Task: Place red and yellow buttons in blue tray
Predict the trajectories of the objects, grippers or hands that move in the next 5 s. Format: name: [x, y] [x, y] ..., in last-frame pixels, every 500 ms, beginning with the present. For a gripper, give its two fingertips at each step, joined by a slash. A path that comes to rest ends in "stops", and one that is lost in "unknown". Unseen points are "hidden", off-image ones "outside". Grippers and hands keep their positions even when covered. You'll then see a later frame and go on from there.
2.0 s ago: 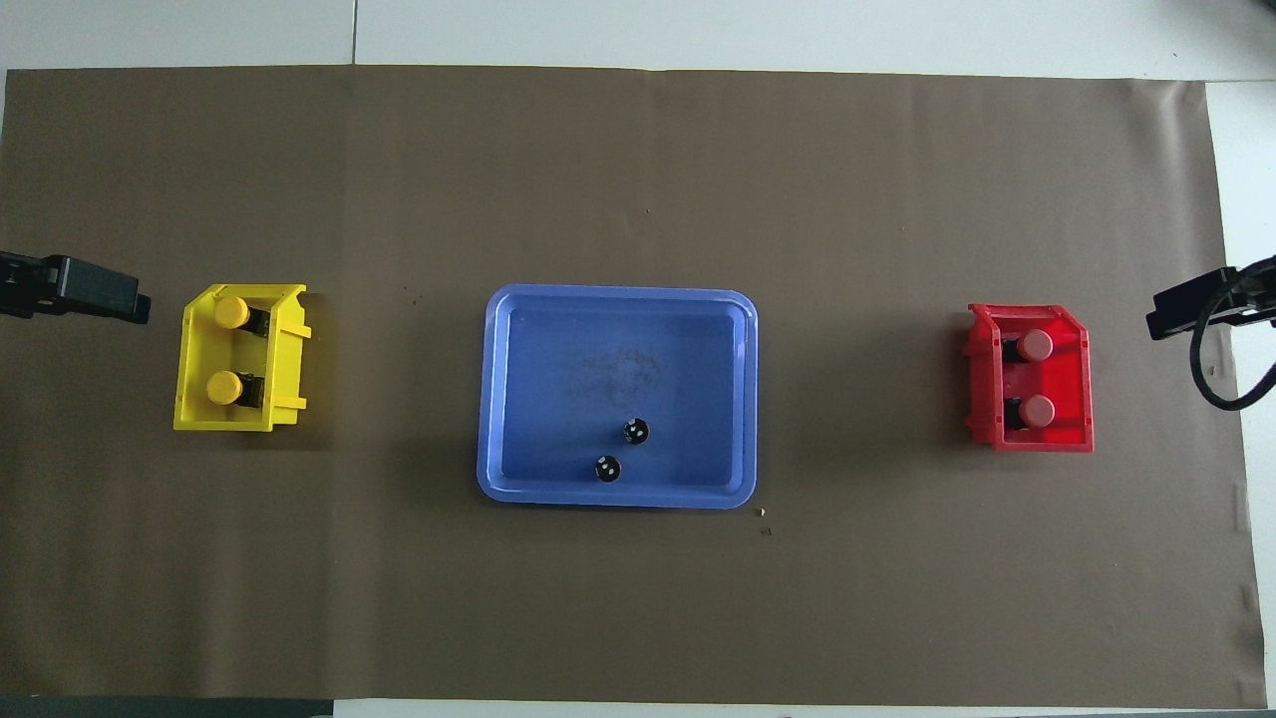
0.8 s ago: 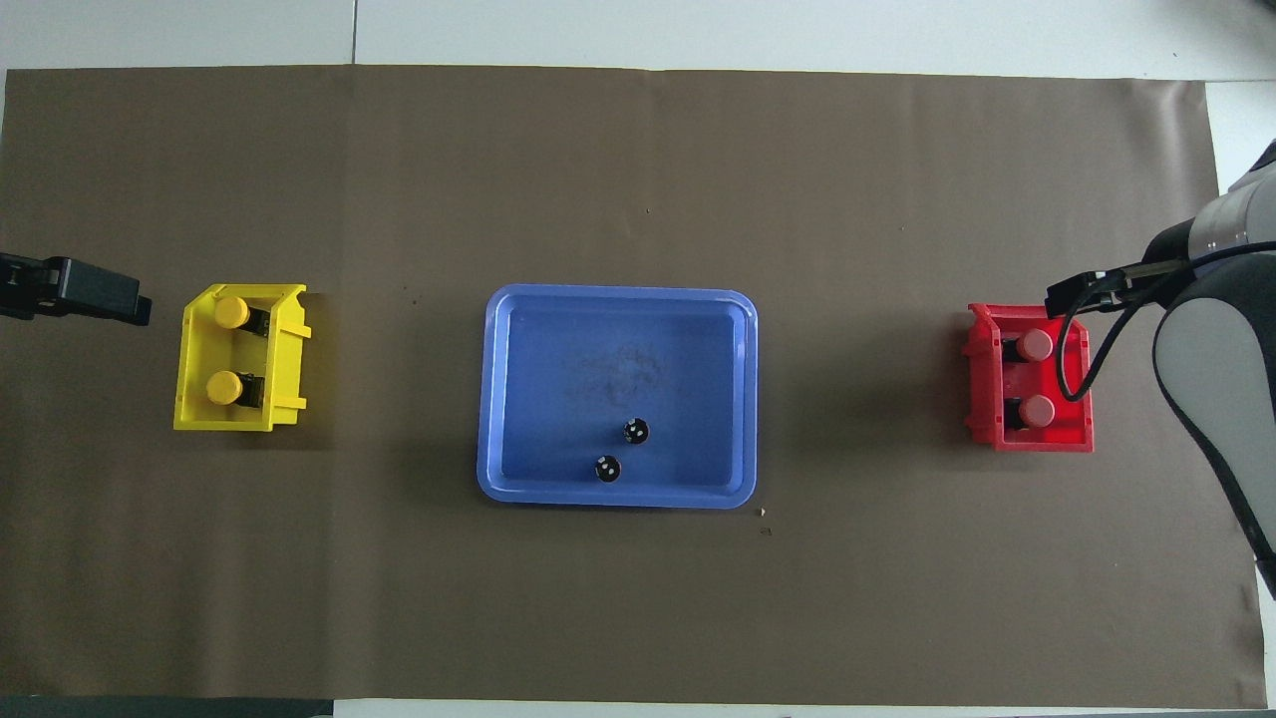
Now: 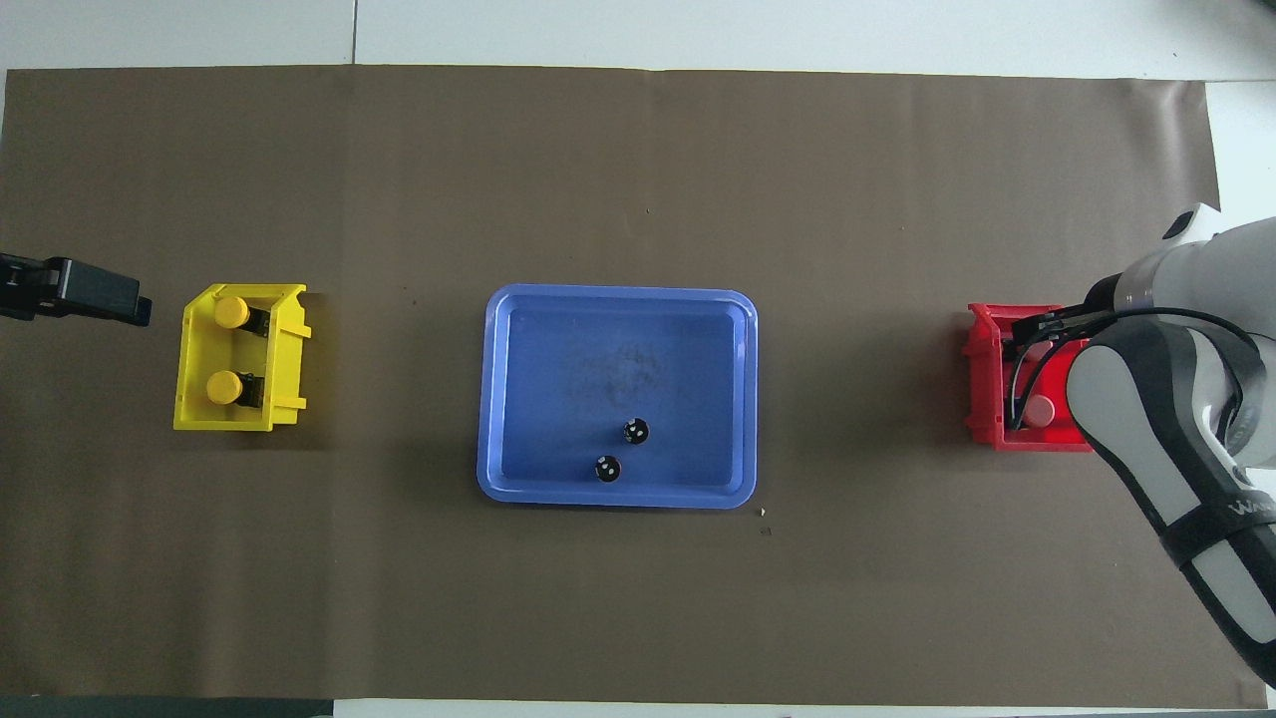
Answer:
red button: [1029, 347] [1029, 347] [1029, 347] [1061, 334] hidden hidden hidden [650, 347] stops
yellow button: [241, 315] [241, 315] [241, 315] [241, 315] [241, 315] [241, 315] [241, 315] [241, 315] [240, 313] [259, 306] [444, 306]
robot's left gripper: [137, 311]/[27, 306] [137, 311]/[27, 307] [137, 311]/[27, 307] [137, 311]/[27, 307] [137, 311]/[27, 307] [141, 340]/[33, 335] [212, 332]/[138, 333] [253, 306]/[200, 308] [254, 308]/[203, 311] [208, 287]/[173, 290] [476, 309]/[441, 318]
robot's right gripper: [1075, 324]/[1019, 333] [1075, 335]/[1022, 343] [1060, 343]/[1015, 351] [1084, 331]/[1052, 338] [1008, 281]/[967, 287] [691, 335]/[656, 333] [669, 349]/[637, 347] [775, 307]/[691, 304] [1099, 354]/[1016, 367] [1083, 384]/[1023, 396] [1076, 393]/[1022, 404]

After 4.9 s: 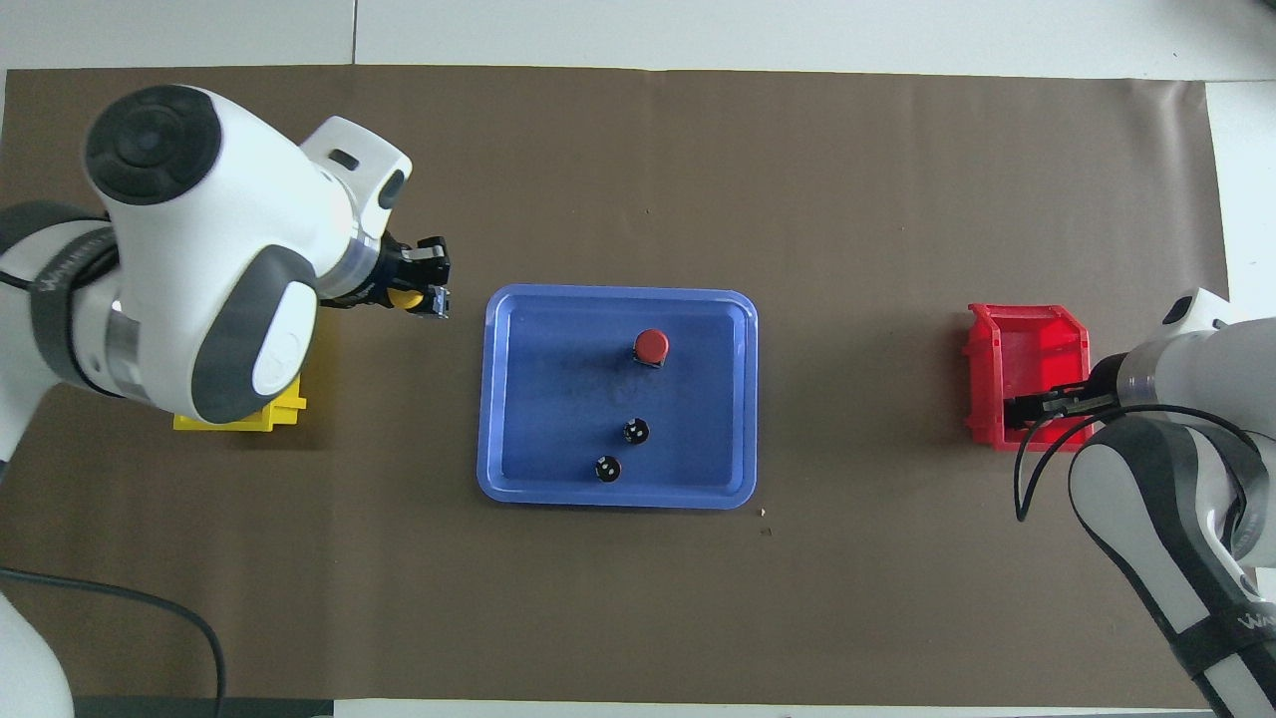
red button: [1031, 411] [1031, 411] [1038, 403] [1023, 347] hidden hidden hidden [724, 349] stops
yellow button: [417, 299] [570, 338] [586, 364] stops
yellow button: hidden hidden [233, 389] [233, 389] [233, 389] [233, 389] [232, 386] [263, 373] [446, 351] [526, 357] [523, 357]
robot's left gripper: [418, 285]/[382, 294] [569, 350]/[538, 360] [596, 358]/[533, 376] [379, 334]/[293, 334] [219, 351]/[143, 353] [226, 362]/[167, 362] [249, 387]/[194, 387] [214, 361]/[179, 361] [422, 330]/[386, 335] [533, 360]/[501, 365] [535, 357]/[481, 366]
robot's right gripper: [1079, 392]/[1024, 403] [1065, 401]/[1016, 411] [1064, 392]/[1033, 400] [1012, 318]/[974, 326] [738, 339]/[704, 339] [743, 340]/[711, 340] [746, 347]/[713, 347] [840, 306]/[756, 298] [1152, 321]/[1042, 314] outside/[1207, 321] [1273, 313]/[1158, 317]

